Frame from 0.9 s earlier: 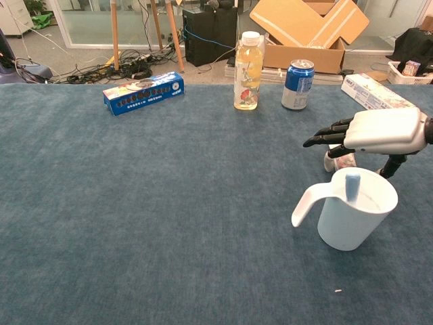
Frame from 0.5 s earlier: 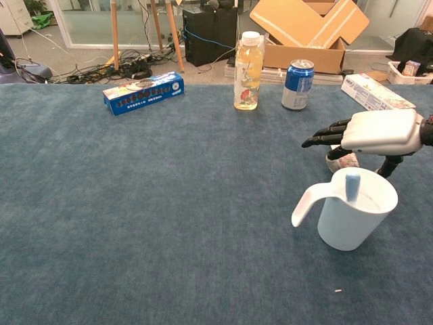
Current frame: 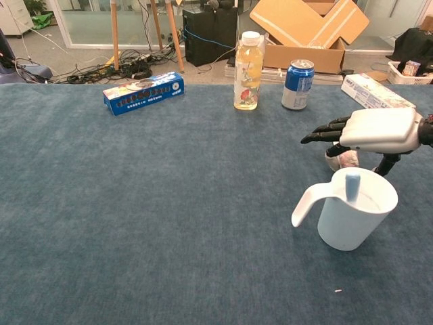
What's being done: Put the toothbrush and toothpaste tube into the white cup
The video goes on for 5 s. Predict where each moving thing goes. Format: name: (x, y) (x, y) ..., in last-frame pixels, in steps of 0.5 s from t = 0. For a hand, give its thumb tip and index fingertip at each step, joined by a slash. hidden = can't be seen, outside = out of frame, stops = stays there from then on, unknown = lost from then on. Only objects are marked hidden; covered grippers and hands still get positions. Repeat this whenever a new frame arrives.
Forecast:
white toothpaste tube: (347, 156) (345, 143) (347, 132) (347, 124) (375, 94) (398, 80) (408, 117) (409, 146) (398, 158) (385, 166) (375, 175)
five-fingered robot hand: (357, 173)/(336, 169) (356, 150)/(334, 142) (356, 136)/(339, 124) (371, 115)/(352, 100) (399, 87)/(379, 67) (432, 69)/(416, 44) (432, 101)/(424, 79) (432, 129)/(419, 109) (431, 142)/(404, 125) (412, 153)/(385, 139) (392, 164)/(368, 152)

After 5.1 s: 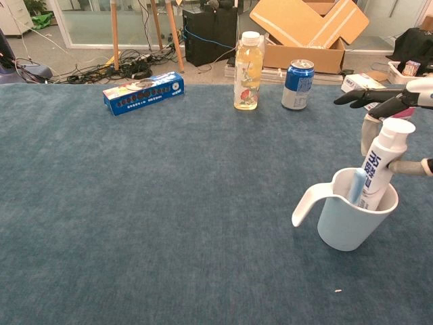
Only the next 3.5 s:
light blue toothbrush: (352, 200) (359, 191) (386, 204) stops
five-fingered robot hand: (388, 166)/(365, 154) (386, 177)/(363, 166) (384, 179)/(355, 162) (386, 178)/(337, 149) (390, 171)/(336, 137) (416, 137)/(370, 100) (432, 108)/(407, 69) outside

